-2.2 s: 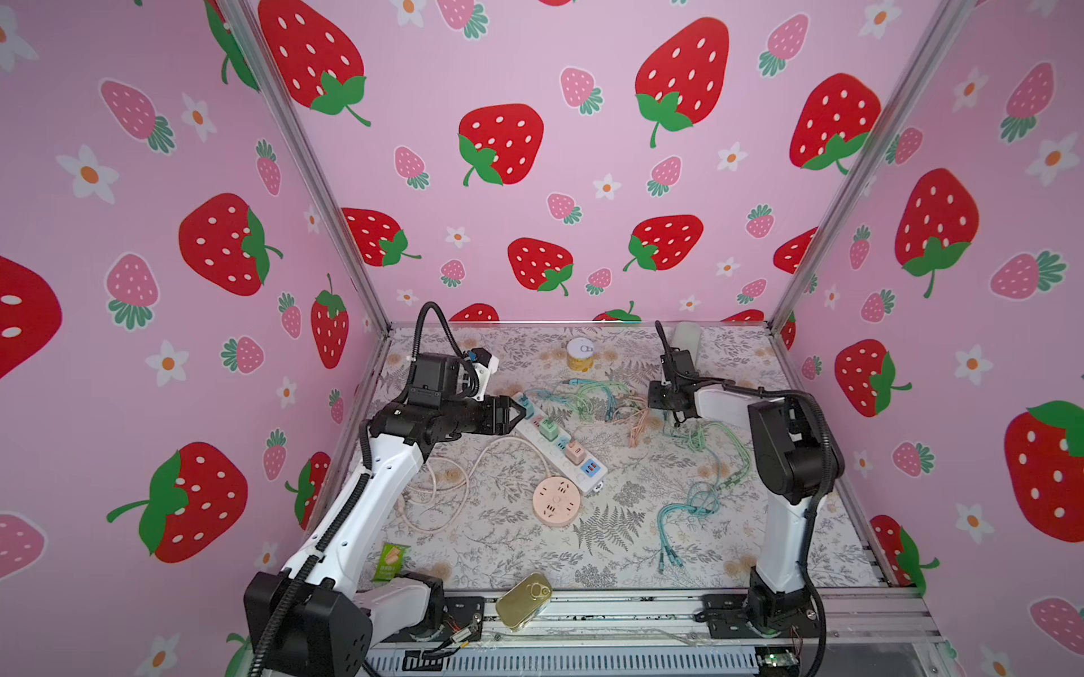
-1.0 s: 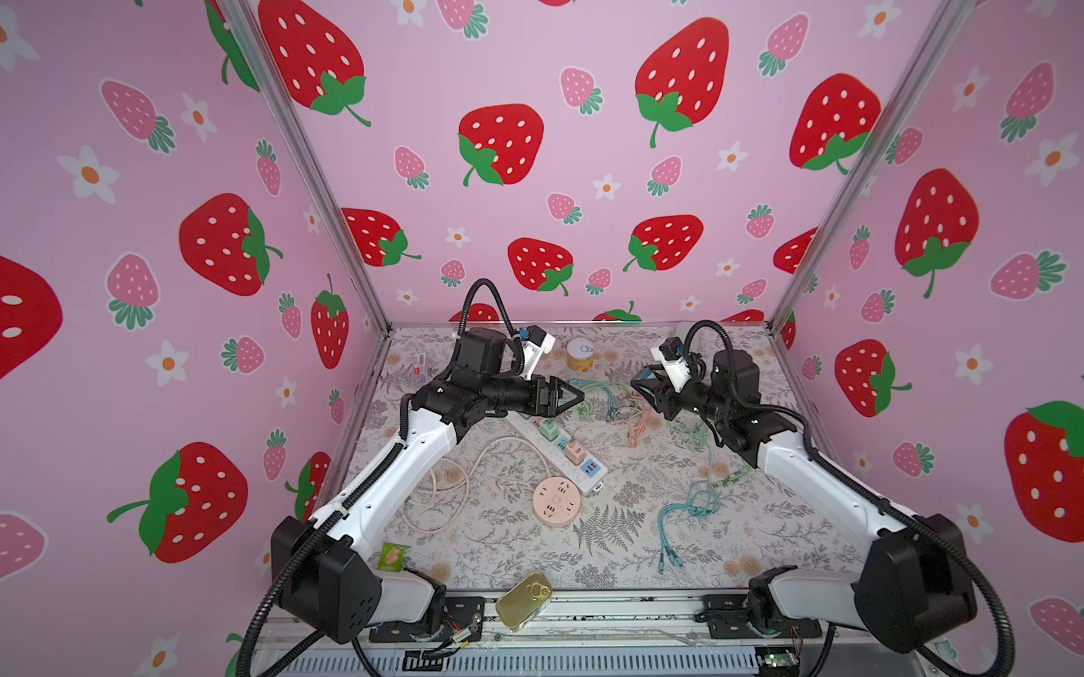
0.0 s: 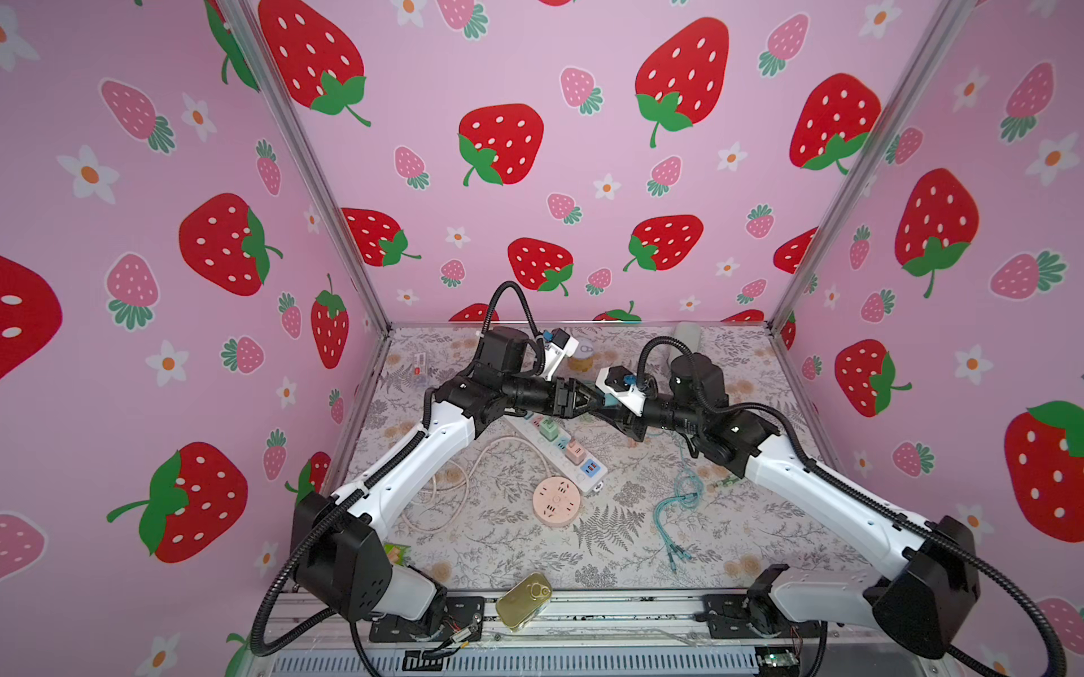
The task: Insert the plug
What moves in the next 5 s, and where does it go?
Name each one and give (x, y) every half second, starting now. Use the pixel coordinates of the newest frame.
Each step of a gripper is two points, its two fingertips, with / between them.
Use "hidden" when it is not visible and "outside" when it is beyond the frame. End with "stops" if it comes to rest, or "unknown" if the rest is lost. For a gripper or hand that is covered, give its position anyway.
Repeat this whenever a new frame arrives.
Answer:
teal charger plug: (605, 399) (604, 402) (605, 404) (611, 391) (617, 375) (618, 374) (619, 375) (620, 377) (618, 375) (618, 383) (610, 407)
robot's left gripper: (589, 399)/(604, 402) (594, 400)/(602, 401) (596, 398)/(603, 398) (601, 382)/(607, 383) (606, 367)/(611, 370) (606, 368)/(609, 372) (608, 369)/(611, 374) (611, 372)/(613, 377) (605, 375)/(610, 382) (590, 391)/(598, 401) (551, 431)/(567, 437)
robot's right gripper: (588, 410)/(595, 392) (585, 412)/(592, 393) (593, 415)/(607, 389) (624, 417)/(641, 396) (625, 411)/(630, 398) (626, 393)/(625, 381) (623, 382)/(622, 374) (622, 380)/(620, 375) (618, 381)/(617, 377) (618, 380)/(620, 375) (615, 410)/(621, 405)

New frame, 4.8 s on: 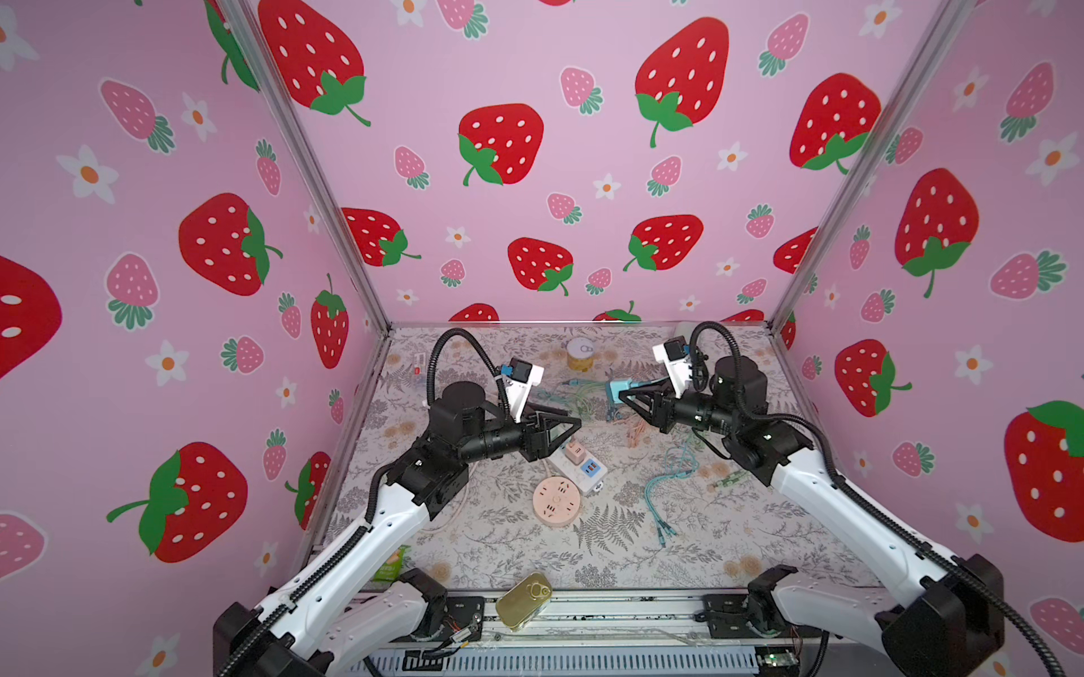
teal charger plug: (620, 391) (594, 432) (578, 457) (568, 476) (566, 483) stops
robot's left gripper: (568, 414)/(580, 423) (535, 462)/(551, 464) (527, 491)/(541, 491) stops
robot's right gripper: (620, 394)/(625, 390) (596, 437)/(603, 431) (575, 465)/(582, 458) (570, 481)/(576, 474) (566, 485)/(572, 478) stops

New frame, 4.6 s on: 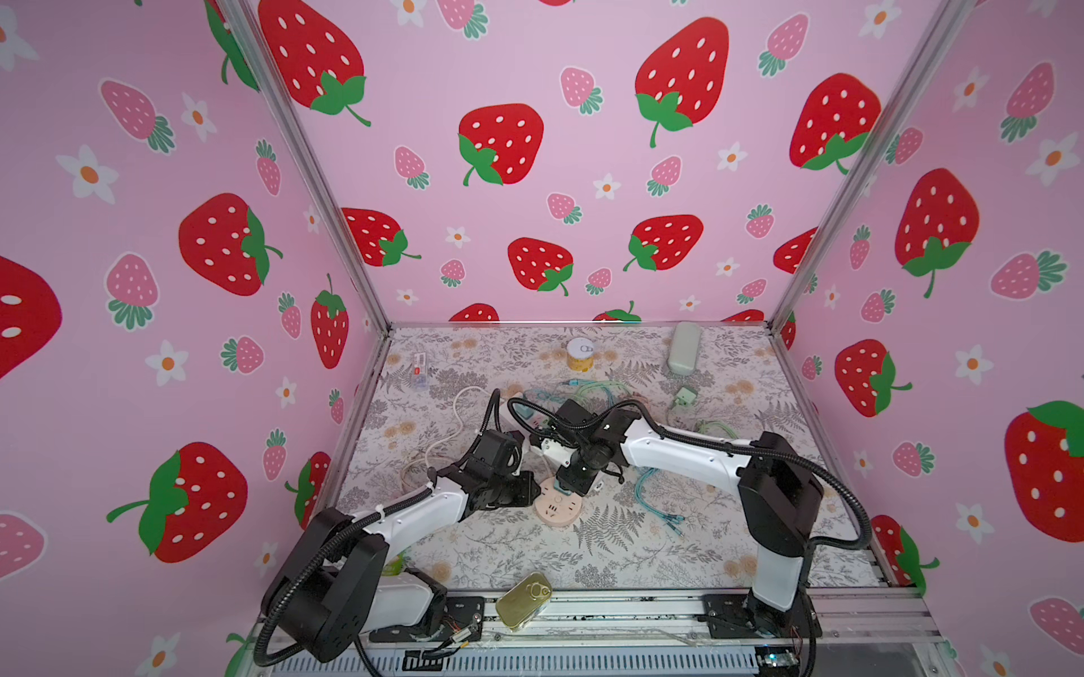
robot's left gripper: (534, 492)/(540, 491) (534, 492)/(539, 492) (534, 493)/(539, 493) (534, 493)/(539, 493) (533, 493)/(538, 493) (532, 493)/(537, 493) (532, 492)/(537, 492) (532, 487)/(537, 487) (526, 475)/(536, 474) (511, 469)/(533, 467) (505, 469)/(531, 467)
robot's right gripper: (563, 487)/(569, 479) (563, 489)/(569, 480) (562, 491)/(568, 482) (562, 490)/(569, 481) (561, 491)/(567, 483) (558, 499)/(568, 485) (566, 517)/(579, 498) (565, 483)/(577, 463) (631, 400)/(657, 394) (665, 396)/(696, 400) (677, 397)/(705, 407)

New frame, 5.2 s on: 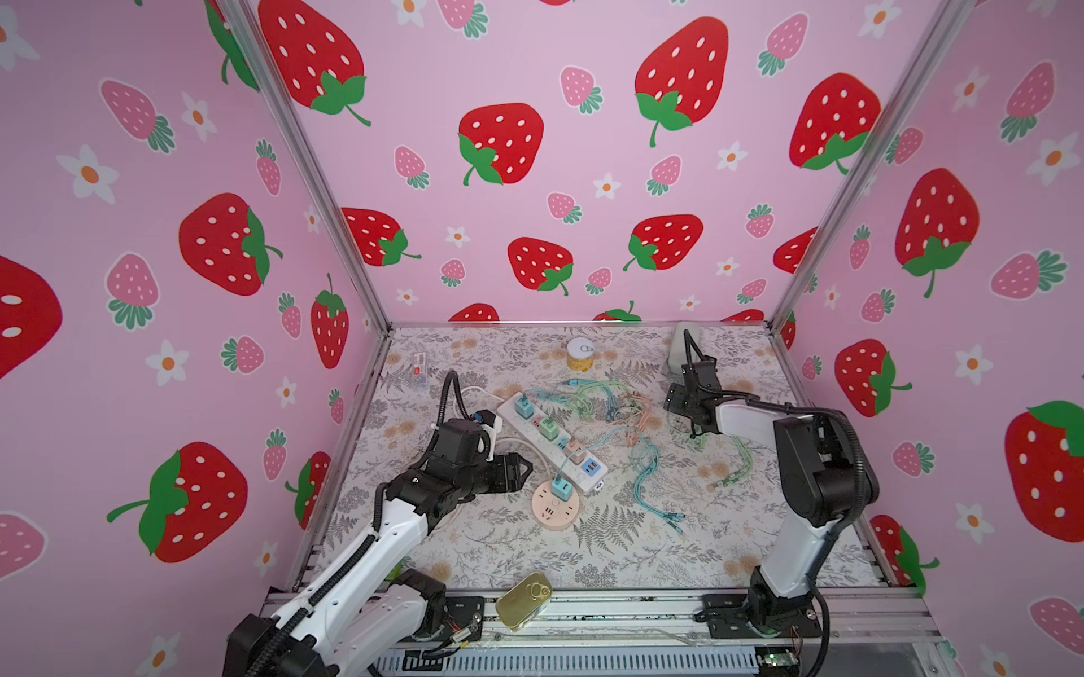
light green charger plug: hidden hidden hidden hidden (667, 367) (649, 376) (625, 388) (601, 399) (584, 410) stops
robot's left gripper: (505, 469)/(531, 467) (505, 470)/(531, 468) (505, 469)/(531, 468) (505, 469)/(531, 467) (505, 464)/(531, 462) (524, 448)/(549, 446) (546, 420)/(564, 421) (555, 412)/(570, 412) (558, 414)/(571, 415) stops
robot's right gripper: (674, 395)/(701, 406) (670, 393)/(696, 404) (675, 392)/(693, 400) (672, 392)/(686, 395) (664, 373)/(678, 375) (649, 370)/(662, 365) (619, 392)/(630, 380) (596, 413)/(604, 397) (576, 426)/(583, 408) (569, 433)/(575, 413) (568, 433)/(574, 413)

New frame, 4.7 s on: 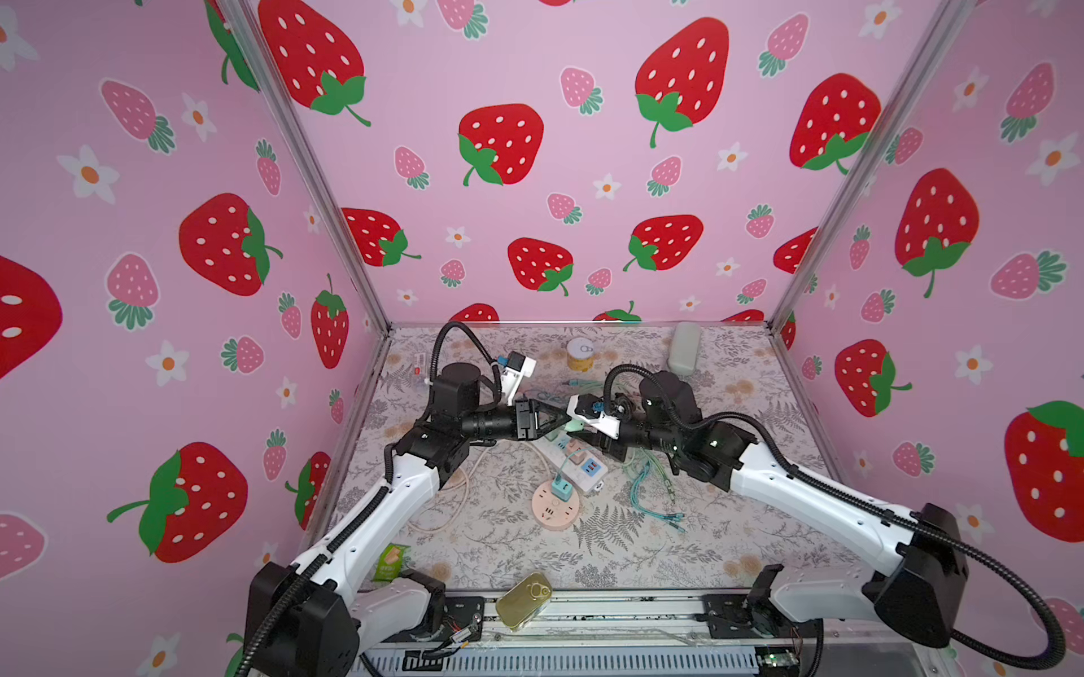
light green charger plug: (576, 415) (577, 409) (579, 403) (583, 384) (589, 386) (594, 393) (598, 396) (598, 396) (601, 396) (604, 407) (608, 438)
robot's left gripper: (562, 416)/(570, 416) (563, 417)/(568, 416) (564, 408)/(569, 408) (569, 380)/(573, 382) (576, 380)/(579, 385) (581, 386)/(584, 392) (584, 392)/(587, 399) (586, 394)/(589, 401) (584, 396)/(588, 406) (573, 407)/(581, 420) (555, 444)/(565, 453)
robot's right gripper: (568, 434)/(574, 414) (567, 435)/(575, 411) (585, 423)/(601, 393) (584, 458)/(592, 436) (593, 417)/(596, 405) (598, 411)/(597, 398) (596, 408)/(594, 399) (595, 403)/(593, 397) (597, 404)/(597, 398) (605, 401)/(608, 395) (616, 430)/(621, 424)

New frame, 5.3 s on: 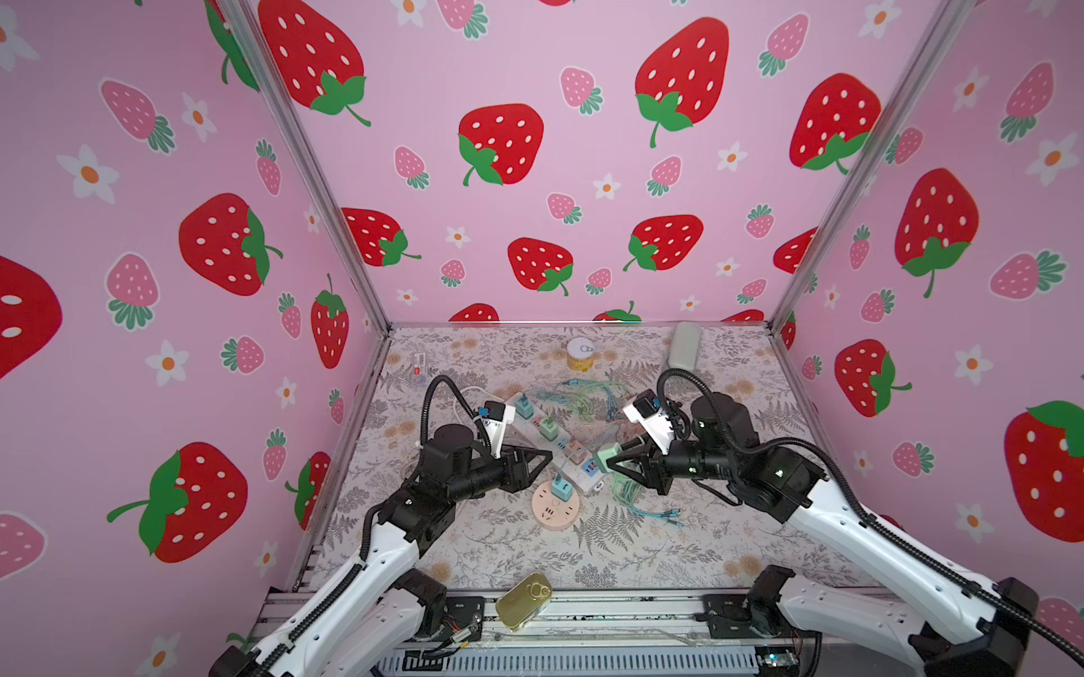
light green charger plug: (610, 457) (591, 489) (571, 494) (555, 492) (552, 498) (549, 500) (546, 501) (545, 501) (544, 501) hidden hidden
robot's left gripper: (536, 451)/(551, 455) (517, 473)/(533, 472) (525, 493)/(535, 491) (531, 494)/(538, 493) stops
robot's right gripper: (608, 463)/(614, 456) (592, 498)/(597, 491) (569, 503)/(575, 497) (556, 497)/(563, 490) (555, 508)/(562, 501) stops

